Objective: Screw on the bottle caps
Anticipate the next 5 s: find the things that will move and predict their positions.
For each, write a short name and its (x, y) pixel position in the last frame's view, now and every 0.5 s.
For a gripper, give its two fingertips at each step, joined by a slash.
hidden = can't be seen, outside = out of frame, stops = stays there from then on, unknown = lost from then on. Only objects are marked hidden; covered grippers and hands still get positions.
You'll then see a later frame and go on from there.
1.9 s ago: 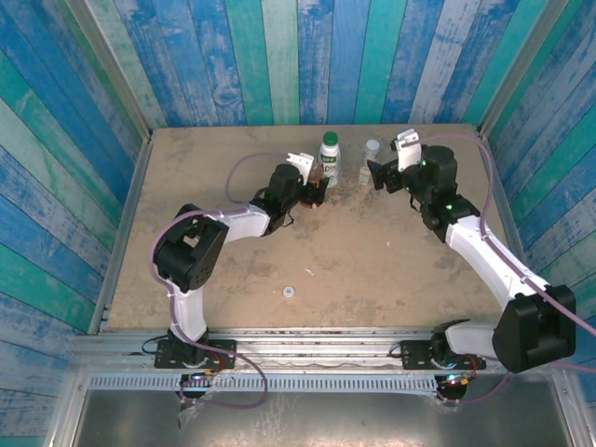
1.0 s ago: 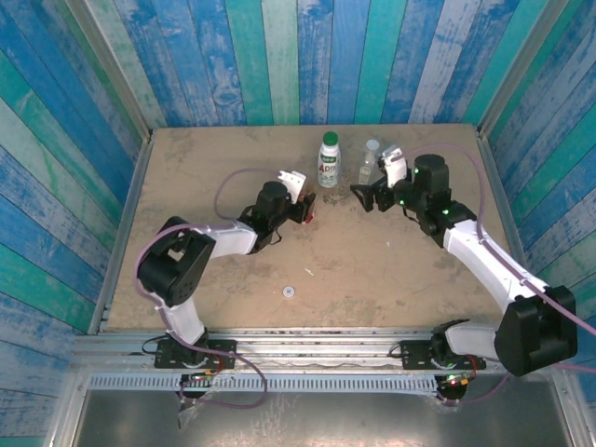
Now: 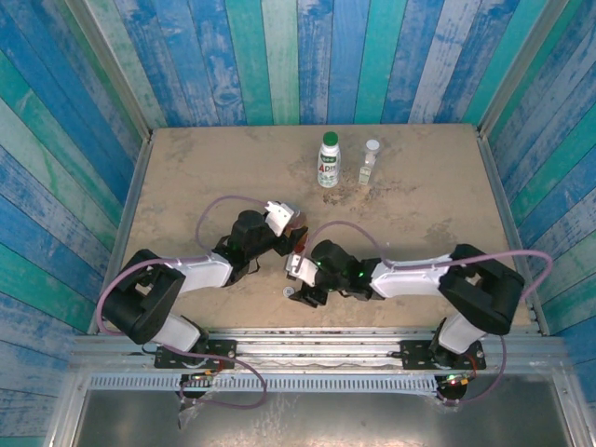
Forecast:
amber tea bottle: (296, 232) (298, 234) (303, 236) (308, 237) (309, 237) (317, 242) stops
robot's left gripper: (291, 216)/(305, 229) (290, 216)/(305, 228) (307, 223)/(316, 240) (306, 220)/(316, 236) (308, 221)/(317, 238) (321, 228)/(326, 247) (318, 233)/(324, 258) (316, 229)/(325, 255) (320, 227)/(327, 248) stops
robot's right gripper: (291, 297)/(296, 276) (285, 297)/(288, 285) (312, 287)/(316, 277) (293, 291)/(297, 278) (306, 284)/(310, 276) (343, 263)/(349, 257) (341, 263)/(360, 249) (341, 259)/(368, 243) (343, 259)/(370, 244) (348, 254)/(373, 245) (346, 256)/(364, 249)

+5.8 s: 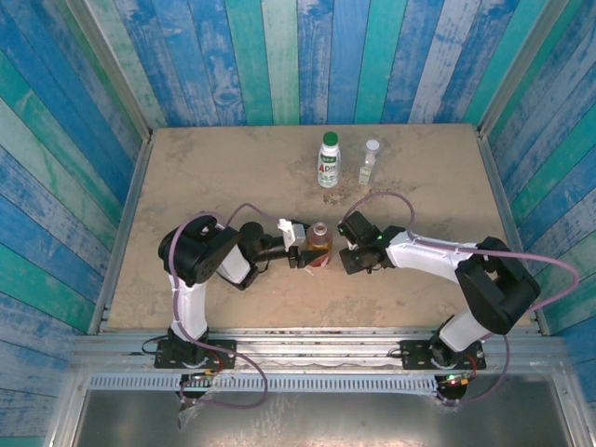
robot's right gripper: (347, 262)/(357, 258) (348, 261)/(356, 258) (347, 258)/(355, 255) (343, 258)/(356, 252) (343, 262)/(352, 258) (343, 259)/(351, 255) (343, 246)/(352, 242) (331, 232)/(340, 227) (318, 228)/(326, 222) stops

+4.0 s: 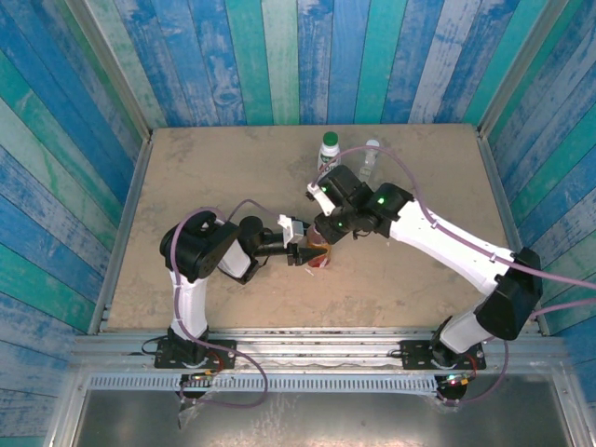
robot's left gripper: (323, 231)/(326, 250) (323, 232)/(326, 251) (323, 232)/(325, 250) (323, 232)/(325, 250) (323, 232)/(325, 251) (323, 232)/(326, 251) (323, 232)/(326, 251) (324, 232)/(326, 251) (325, 234)/(326, 253) (330, 245)/(329, 264) (332, 245)/(330, 264)
robot's right gripper: (318, 228)/(326, 222) (317, 226)/(324, 220) (315, 225)/(323, 220) (315, 226)/(322, 220) (312, 226)/(323, 218) (312, 225)/(330, 213) (315, 226)/(325, 219) (315, 227)/(323, 222) (316, 232)/(322, 224) (322, 243)/(326, 234) (317, 249)/(325, 229)

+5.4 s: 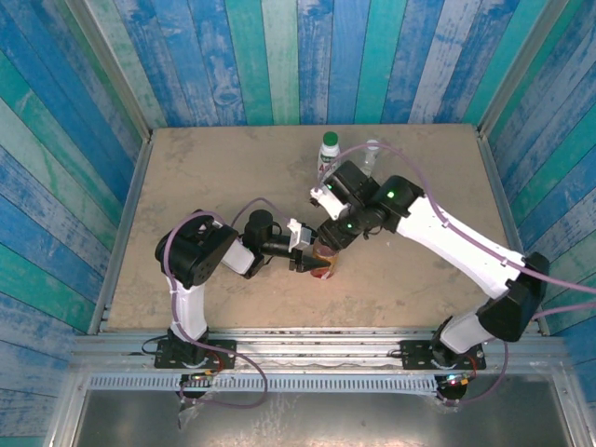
robot's right gripper: (321, 241)/(337, 225) (321, 240)/(335, 232) (324, 239)/(333, 234) (325, 239)/(329, 231) (324, 240)/(329, 232) (324, 240)/(329, 233) (323, 240)/(329, 232) (321, 244)/(333, 227) (330, 232)/(337, 224) (324, 238)/(331, 232) (328, 240)/(333, 237)

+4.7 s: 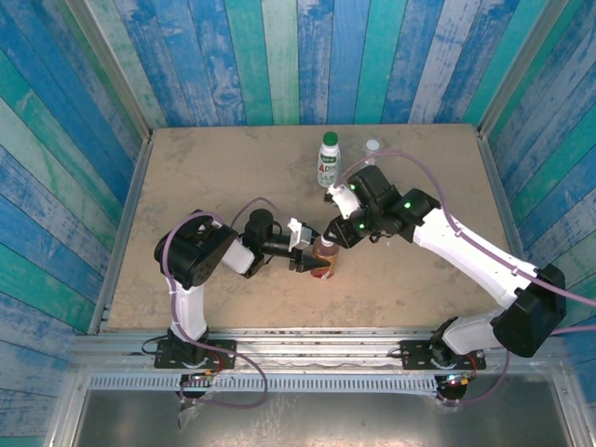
robot's right gripper: (325, 237)/(330, 233) (328, 238)/(334, 235) (329, 234)/(337, 230) (328, 229)/(334, 226) (327, 230)/(336, 227) (329, 229)/(338, 225) (330, 232)/(337, 229) (332, 233)/(338, 230) (324, 239)/(338, 230) (323, 238)/(332, 231) (324, 238)/(331, 232)

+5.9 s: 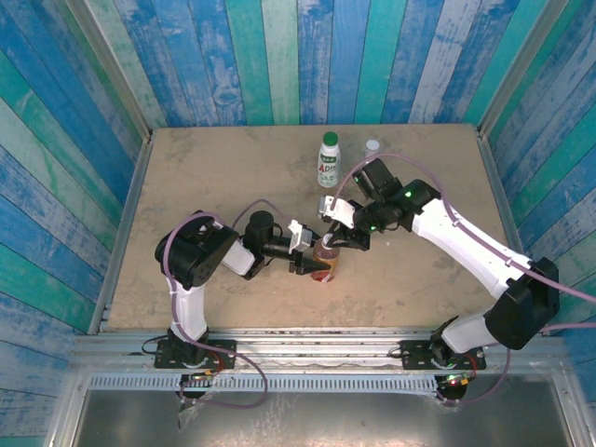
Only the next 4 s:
robot's right gripper: (328, 245)/(329, 236) (325, 243)/(328, 235) (327, 248)/(333, 237) (328, 241)/(338, 222) (327, 236)/(333, 227) (327, 236)/(333, 227) (330, 234)/(333, 229) (329, 240)/(337, 224) (324, 231)/(328, 221)

